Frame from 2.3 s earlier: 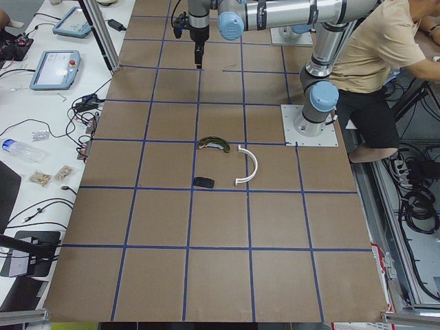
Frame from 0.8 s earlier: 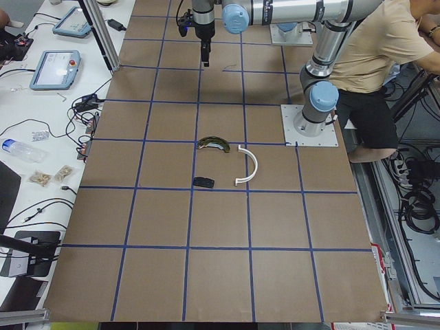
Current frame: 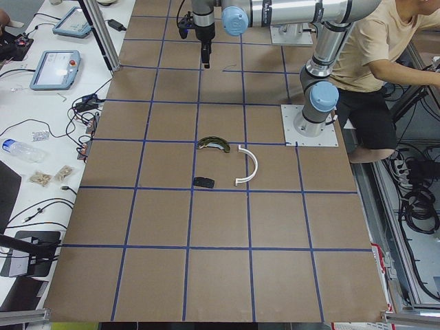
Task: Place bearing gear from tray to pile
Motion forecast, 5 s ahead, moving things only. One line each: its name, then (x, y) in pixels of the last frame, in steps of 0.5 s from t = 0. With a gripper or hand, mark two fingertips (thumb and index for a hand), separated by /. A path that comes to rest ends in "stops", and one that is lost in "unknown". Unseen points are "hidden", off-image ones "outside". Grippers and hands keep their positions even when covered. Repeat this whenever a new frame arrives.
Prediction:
robot's right gripper: outside outside outside outside outside outside outside outside (200, 11)/(198, 8) (203, 48)/(203, 46) (210, 72)/(210, 69)

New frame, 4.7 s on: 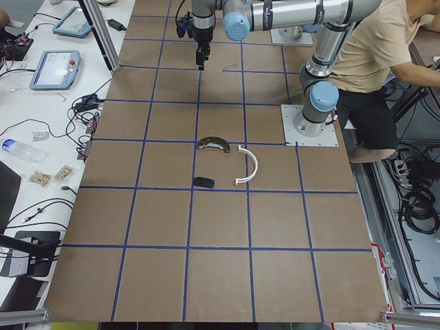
hand on the left: outside (438, 88)/(439, 95) (428, 88)/(428, 95) (418, 87)/(416, 96) (419, 89)/(416, 97) (420, 90)/(416, 98) (415, 91)/(411, 100) outside outside outside outside
robot's left gripper: (202, 70)/(206, 57) (201, 70)/(206, 57) (200, 70)/(205, 57) (203, 72)/(206, 59) (205, 72)/(205, 59) (206, 75)/(205, 62) (208, 79)/(207, 68) (213, 85)/(210, 74) (215, 84)/(211, 75) (215, 83)/(212, 75) (215, 82)/(213, 78)
robot's right gripper: (206, 61)/(205, 59) (211, 73)/(210, 70) (201, 49)/(198, 39) (199, 7)/outside outside outside outside outside outside stops

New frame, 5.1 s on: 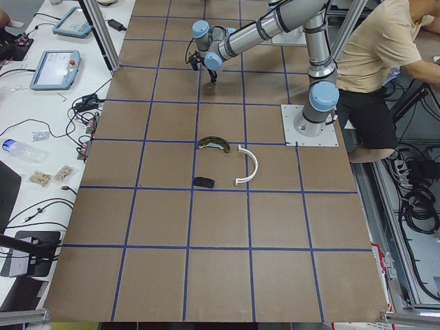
small black bearing gear: (213, 80) (206, 89) (198, 98) (191, 106) (196, 125) (202, 144) (207, 154) (211, 155) stops
small black bearing gear: hidden hidden hidden (203, 19) (207, 40) (212, 61) (213, 72) (213, 72) hidden hidden hidden
robot's left gripper: (214, 82)/(213, 79) (210, 81)/(209, 78) (196, 91)/(195, 88) (191, 106)/(191, 103) (197, 130)/(197, 126) (204, 150)/(205, 145) (210, 155)/(210, 151) (212, 155)/(213, 151) (215, 157)/(215, 153) (212, 160)/(214, 151) (193, 142)/(196, 126)
robot's right gripper: outside outside outside (203, 18)/(203, 15) (209, 52)/(208, 49) (218, 73)/(217, 70) (206, 60)/(202, 52) (203, 17)/(198, 7) outside outside outside

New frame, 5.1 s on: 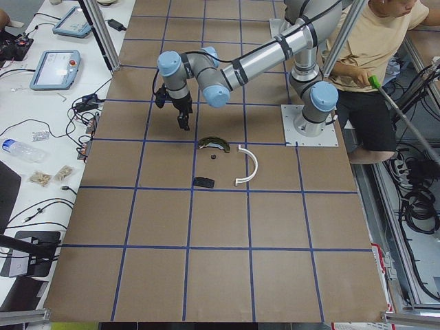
small black bearing gear: hidden hidden (212, 72) (212, 72) (212, 72) (212, 72) (212, 72) (212, 72) (211, 72) (202, 70) (192, 91)
hand on the left: (371, 76)/(369, 85) (360, 75)/(357, 85) (350, 74)/(346, 85) (357, 71)/(353, 84) (365, 69)/(359, 83) (368, 69)/(363, 84) (368, 73)/(364, 86) (368, 76)/(366, 87) (368, 74)/(370, 86) stops
hand on the right: outside outside (344, 73)/(338, 80) (353, 75)/(348, 82) (362, 77)/(358, 84) (367, 77)/(362, 85) (369, 76)/(364, 83) (374, 71)/(368, 77) (403, 28)/(391, 24) (410, 19)/(401, 12) (409, 20)/(400, 14)
robot's left gripper: (189, 132)/(192, 116) (190, 90)/(192, 76) (199, 75)/(205, 62) (206, 76)/(212, 66) (209, 77)/(215, 67) (210, 78)/(216, 69) (211, 77)/(215, 71) (211, 77)/(215, 71) (211, 76)/(213, 73) (204, 72)/(206, 70) (185, 82)/(187, 80)

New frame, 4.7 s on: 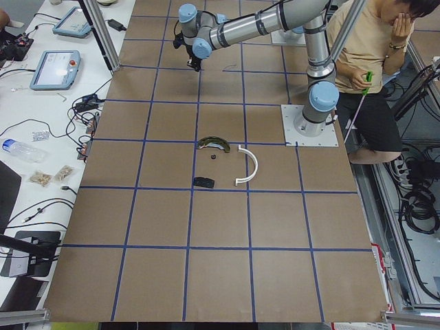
small black bearing gear: (197, 69) (190, 105) (183, 139) (192, 148) (201, 157) (210, 165) (211, 164) (212, 163) (213, 162) stops
robot's left gripper: (197, 72)/(199, 70) (181, 96)/(182, 94) (190, 141)/(191, 138) (204, 156)/(205, 154) (211, 160)/(211, 157) (215, 163)/(215, 160) (216, 162)/(216, 159) (216, 163)/(216, 158) (214, 163)/(215, 156) (203, 150)/(205, 140) (185, 115)/(189, 99)

